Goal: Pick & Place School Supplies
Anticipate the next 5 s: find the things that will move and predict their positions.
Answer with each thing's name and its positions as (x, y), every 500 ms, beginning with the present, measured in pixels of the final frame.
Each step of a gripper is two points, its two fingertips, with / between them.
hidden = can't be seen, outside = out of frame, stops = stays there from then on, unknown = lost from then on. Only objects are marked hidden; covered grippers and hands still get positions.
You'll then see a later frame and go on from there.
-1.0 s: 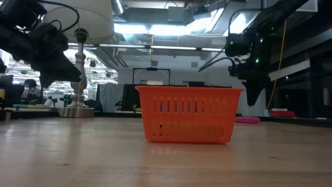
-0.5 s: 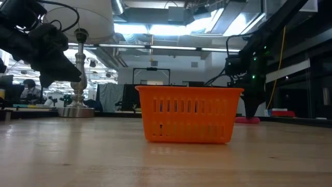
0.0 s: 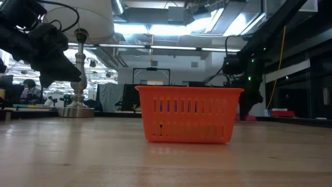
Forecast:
pink highlighter: (245, 118) (218, 87) (193, 73) (181, 82) hidden (175, 89) hidden hidden hidden hidden hidden
robot's right gripper: (242, 122)/(242, 122) (217, 71)/(218, 73) (186, 69)/(187, 71) (175, 87)/(177, 89) (172, 90)/(174, 91) (169, 88)/(172, 89) (161, 86)/(168, 91) (161, 74)/(166, 78) (186, 54)/(188, 59) (209, 70)/(208, 73) (241, 63)/(238, 66)

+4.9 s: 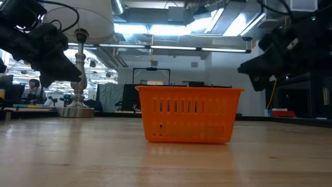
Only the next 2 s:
robot's right gripper: (239, 69)/(236, 73) (260, 64)/(256, 67) (267, 61)/(263, 63) (270, 36)/(265, 39) (269, 40)/(265, 43)

